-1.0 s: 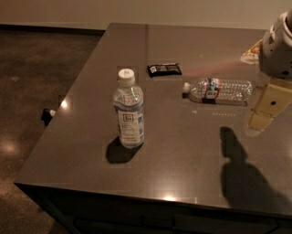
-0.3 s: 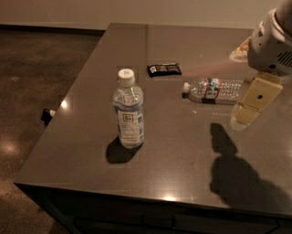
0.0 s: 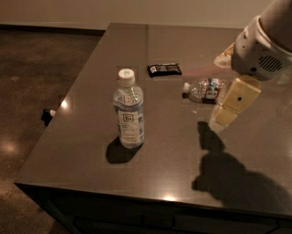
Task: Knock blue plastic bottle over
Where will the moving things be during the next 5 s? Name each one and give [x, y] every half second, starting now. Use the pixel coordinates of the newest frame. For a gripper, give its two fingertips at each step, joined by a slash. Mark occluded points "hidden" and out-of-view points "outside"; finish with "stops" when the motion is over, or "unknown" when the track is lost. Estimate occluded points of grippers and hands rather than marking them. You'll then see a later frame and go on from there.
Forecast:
blue-tinted plastic bottle with white label: [129, 111] [129, 111] [129, 111] [129, 111] [129, 109] [132, 102] [143, 88] [163, 86] [174, 92] [180, 101] [184, 111]
robot gripper: [215, 128]/[216, 62] [182, 130]/[190, 69] [149, 127]/[160, 68] [127, 126]/[141, 67] [120, 120]/[133, 76] [121, 107]/[131, 80] [130, 91]/[139, 69] [150, 91]/[156, 69] [162, 99]/[167, 76] [168, 111]/[170, 87] [170, 124]/[171, 101]

